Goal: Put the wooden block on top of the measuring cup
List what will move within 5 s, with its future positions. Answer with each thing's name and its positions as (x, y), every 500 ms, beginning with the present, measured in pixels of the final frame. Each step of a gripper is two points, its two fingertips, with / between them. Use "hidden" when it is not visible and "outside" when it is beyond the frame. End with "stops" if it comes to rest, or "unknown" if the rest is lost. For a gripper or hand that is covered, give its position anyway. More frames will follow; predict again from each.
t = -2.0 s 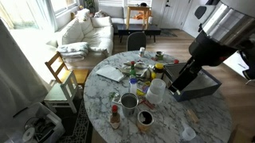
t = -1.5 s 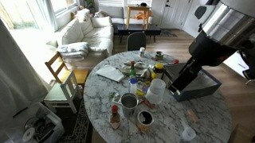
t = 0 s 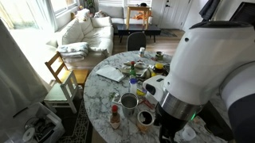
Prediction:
gripper: (156, 125)/outside (150, 129)/outside outside outside (140, 141)/outside (138, 139)/outside (136, 141)/outside outside outside outside outside

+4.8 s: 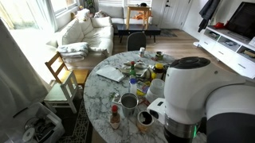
wooden block: hidden hidden hidden (184, 134) (185, 132) (189, 130) (188, 130) (186, 129) stops
gripper: outside outside outside (187, 132)/(189, 138) (189, 131)/(191, 136) (192, 126)/(195, 131) (190, 128)/(194, 134) (187, 126)/(191, 131) stops

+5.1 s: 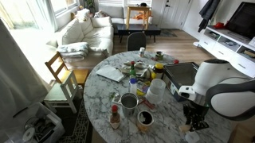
wooden block: (186, 128) (189, 130) (190, 131) (190, 130) (194, 134) (194, 135) stops
gripper: (188, 125)/(191, 130) (191, 127)/(195, 132) (191, 128)/(196, 133) (191, 127)/(195, 132) (196, 131)/(201, 136) (196, 131)/(201, 136) (195, 131)/(203, 138) (192, 123)/(207, 137) (192, 123)/(207, 137) (195, 116)/(203, 130) (196, 113)/(199, 125)

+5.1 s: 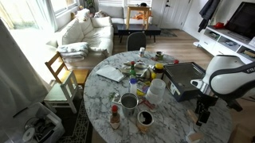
wooden block: (193, 116) (193, 116) (193, 116) (193, 116) (192, 116) (192, 116) (194, 120) (198, 130) (198, 132) stops
gripper: (197, 114)/(199, 125) (199, 115)/(198, 125) (199, 113)/(196, 122) (197, 117)/(196, 121) (197, 117)/(196, 120) (197, 116)/(198, 120) (197, 116)/(201, 121) (202, 126)/(207, 131) (201, 128)/(207, 133) stops

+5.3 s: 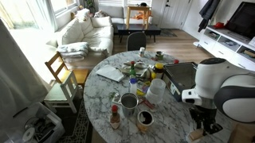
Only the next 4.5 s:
gripper: (199, 129)/(205, 134) (199, 130)/(205, 134) (196, 127)/(208, 137) (193, 123)/(209, 138) (193, 122)/(209, 137) (190, 118)/(205, 133) (192, 103)/(201, 117) (204, 100)/(211, 112) (220, 103)/(232, 116) unknown

